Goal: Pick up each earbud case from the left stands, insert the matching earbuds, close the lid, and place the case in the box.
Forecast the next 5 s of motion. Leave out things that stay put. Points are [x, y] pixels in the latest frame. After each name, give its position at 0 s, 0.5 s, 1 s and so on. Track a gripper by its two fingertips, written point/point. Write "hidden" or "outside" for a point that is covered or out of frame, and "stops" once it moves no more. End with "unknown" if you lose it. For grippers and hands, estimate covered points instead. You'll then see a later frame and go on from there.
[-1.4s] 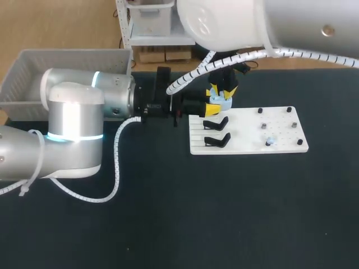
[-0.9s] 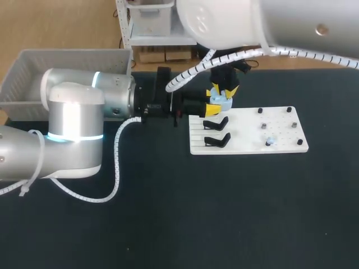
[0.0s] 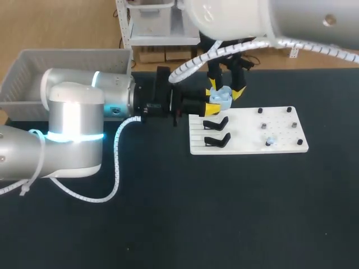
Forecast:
robot's right gripper: [221, 91]/[235, 98] [227, 93]/[250, 104] [221, 97]/[246, 110] [218, 105]/[241, 116] [224, 104]/[244, 114] [223, 99]/[245, 110] [249, 98]/[280, 107] [257, 94]/[296, 108] [260, 90]/[300, 101] [258, 109]/[298, 115] [265, 132]/[290, 134]

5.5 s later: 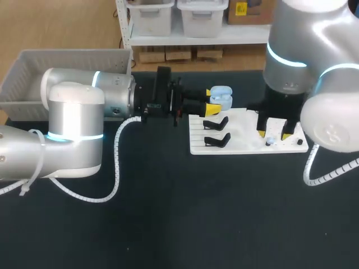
light blue earbud: [270, 141] [270, 141] [270, 141] [270, 141] [270, 141] [270, 141] [272, 133] [274, 120] [264, 102] [237, 93] [229, 92]
robot's right gripper: [266, 135]/[283, 137] [266, 139]/[281, 141] [267, 139]/[280, 142] [266, 142]/[279, 144] [266, 144]/[278, 146] [267, 142]/[276, 144] [268, 140]/[274, 142] [271, 122]/[278, 122] [259, 103]/[266, 101] [231, 93]/[237, 90] [224, 94]/[230, 90]

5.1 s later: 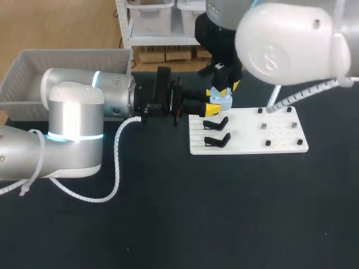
light blue earbud: [228, 92] [223, 93] [220, 94] [219, 94] [219, 94] [218, 94] [218, 96] [217, 97] [217, 98] [217, 98] hidden
robot's right gripper: [224, 94]/[230, 90] [218, 95]/[224, 91] [216, 96]/[221, 92] [215, 96]/[221, 92] [215, 96]/[220, 92] [214, 96]/[219, 92] [214, 97]/[219, 94] [208, 100]/[224, 90] [217, 79]/[252, 67] [229, 80]/[266, 80] [226, 89]/[263, 86]

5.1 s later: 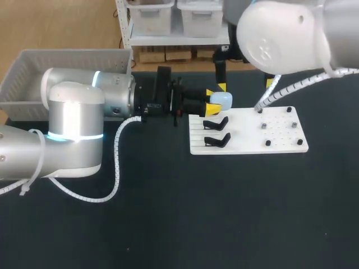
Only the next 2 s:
light blue earbud case: [221, 101] [210, 80] [139, 58] [85, 43] [83, 41]
robot's left gripper: [220, 99]/[220, 106] [210, 79]/[210, 85] [139, 54]/[143, 60] [74, 44]/[79, 49] [79, 40]/[86, 46]
robot's right gripper: [228, 89]/[265, 85] [242, 69]/[284, 69] [254, 73]/[297, 74] stops

